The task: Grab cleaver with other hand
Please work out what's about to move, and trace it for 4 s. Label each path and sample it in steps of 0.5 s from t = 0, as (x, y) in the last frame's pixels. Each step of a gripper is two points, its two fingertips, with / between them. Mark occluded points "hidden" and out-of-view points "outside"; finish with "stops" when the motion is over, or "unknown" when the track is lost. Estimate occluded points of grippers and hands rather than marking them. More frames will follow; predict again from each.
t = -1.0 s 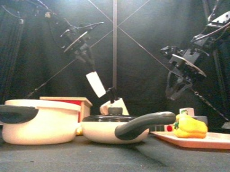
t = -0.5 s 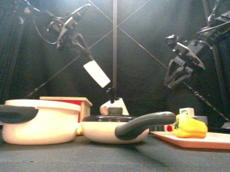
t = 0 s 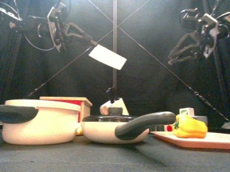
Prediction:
cleaver with white blade and black handle: (103, 54) (125, 47) (135, 45) (146, 44) (156, 43) (157, 44) (156, 45) (158, 51) (158, 51)
left gripper: (91, 39)/(90, 41) (106, 35)/(106, 37) (116, 34)/(115, 36) (125, 34)/(124, 36) (134, 34)/(133, 36) (135, 35)/(134, 37) (135, 35)/(134, 37) (137, 41)/(136, 43) (137, 41)/(136, 43)
right gripper: (169, 64)/(169, 58) (173, 47)/(178, 41) (173, 46)/(179, 43) (173, 44)/(180, 46) (172, 42)/(182, 48) (172, 42)/(182, 50) (171, 47)/(176, 50) (172, 47)/(179, 52) (175, 53)/(179, 55)

